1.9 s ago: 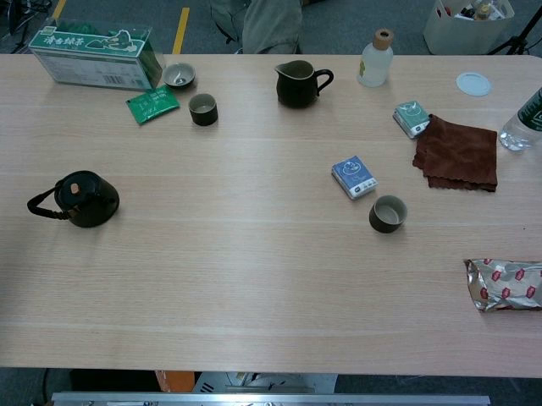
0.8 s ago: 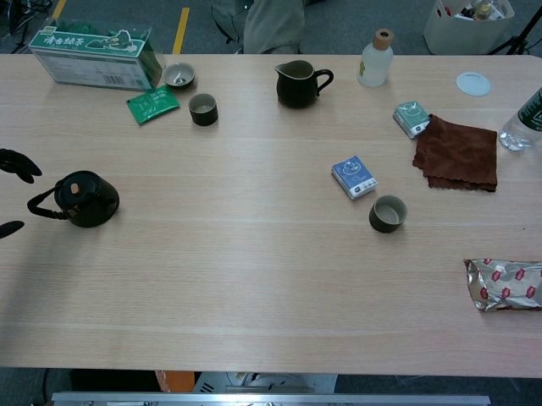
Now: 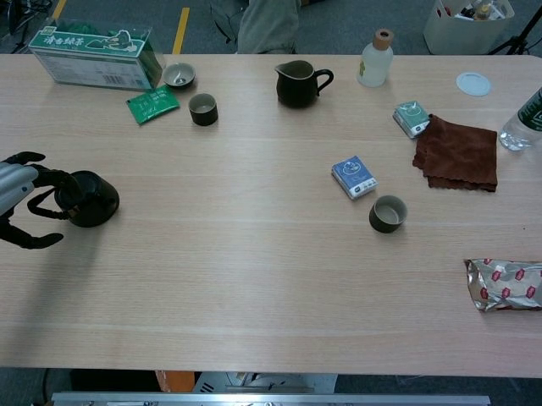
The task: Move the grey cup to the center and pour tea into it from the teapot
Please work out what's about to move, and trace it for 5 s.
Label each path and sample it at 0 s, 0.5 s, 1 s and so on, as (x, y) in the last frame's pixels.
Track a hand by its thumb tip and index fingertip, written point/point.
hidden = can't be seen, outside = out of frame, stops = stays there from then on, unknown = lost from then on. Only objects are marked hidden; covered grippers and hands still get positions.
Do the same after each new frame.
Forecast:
black teapot: (83, 199) (83, 199) (83, 199) (83, 199) (83, 200) (86, 204) (91, 209) (89, 211) (80, 199) (70, 181) (61, 169)
left robot hand: (63, 236)/(81, 197) (58, 238)/(75, 203) (56, 243)/(70, 210) (58, 251)/(69, 220) (62, 255)/(69, 231) (74, 243)/(65, 230) (78, 232)/(64, 219) (89, 187)/(60, 195) (86, 158)/(51, 172) (76, 143)/(41, 153) (66, 135)/(30, 140)

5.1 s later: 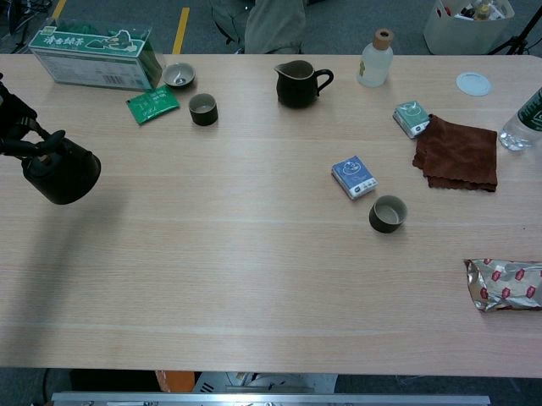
black teapot: (58, 167) (47, 150) (40, 144) (33, 146) (24, 149) (19, 152) (14, 152) (7, 151) (5, 151) stops
grey cup: (388, 214) (388, 214) (388, 214) (388, 214) (388, 214) (388, 214) (384, 212) (358, 204) (304, 197) (253, 199) (240, 200)
left robot hand: (64, 133)/(28, 138) (56, 119)/(17, 122) (46, 113)/(9, 116) (36, 114)/(2, 117) (24, 115)/(0, 118) (17, 118)/(0, 120) (13, 118)/(0, 121) outside outside outside outside
right robot hand: outside outside (510, 178)/(469, 110) (451, 217)/(407, 172) (417, 224)/(378, 186) (407, 232)/(372, 199) (393, 227)/(366, 204) (367, 217)/(340, 194) (313, 211)/(286, 187) (262, 212)/(236, 189) (249, 213)/(223, 191)

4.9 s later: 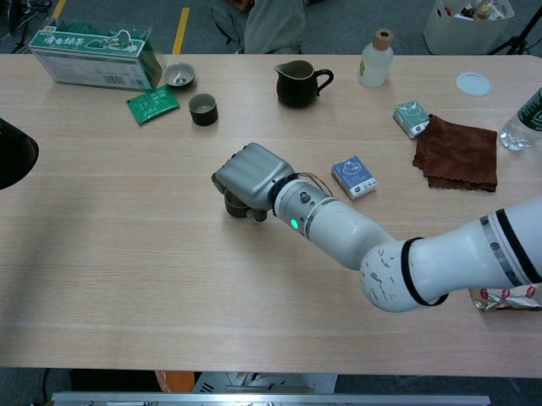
black teapot: (2, 151) (1, 153) (2, 155) (5, 155) (33, 159) (75, 160) (117, 165) (142, 166) (158, 165) (168, 164) (177, 162)
left robot hand: outside outside outside outside (36, 132)/(4, 125) (89, 141)/(59, 136) (137, 150)/(110, 147) (166, 154)/(141, 149) (185, 157)/(161, 150) (197, 160)/(175, 152) (209, 163)/(188, 153)
right robot hand: (249, 213)/(223, 190) (249, 215)/(223, 192) (247, 211)/(216, 187) (264, 178)/(229, 147) (390, 92)/(354, 46) (499, 50)/(495, 0) outside outside outside outside outside

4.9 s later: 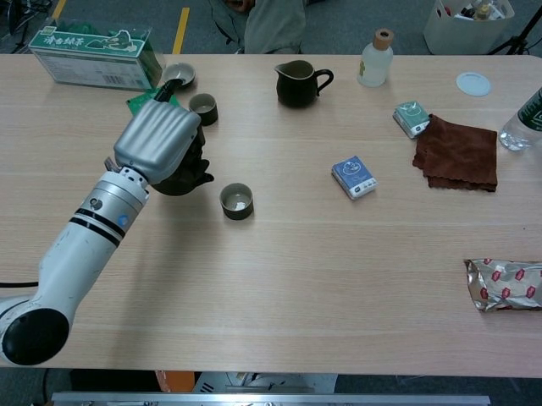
black teapot: (175, 162) (183, 162) (187, 163) (190, 166) (193, 166) (178, 161) (148, 165) (137, 178) (133, 183) (131, 184) (136, 182)
left robot hand: (207, 162)/(185, 153) (217, 166)/(196, 155) (220, 170)/(202, 158) (222, 169)/(202, 158) (223, 165)/(200, 155) (202, 151)/(177, 144) (166, 151)/(140, 148) (153, 164)/(129, 160) (149, 170)/(125, 166) (146, 172)/(128, 169) (146, 170)/(136, 162)

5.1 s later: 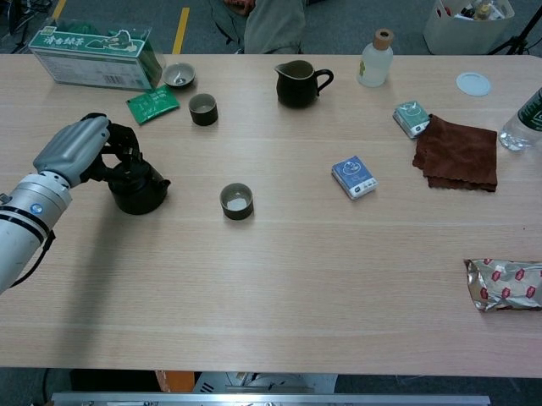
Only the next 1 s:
left robot hand: (146, 169)/(137, 160) (141, 159)/(139, 141) (101, 146)/(102, 119)

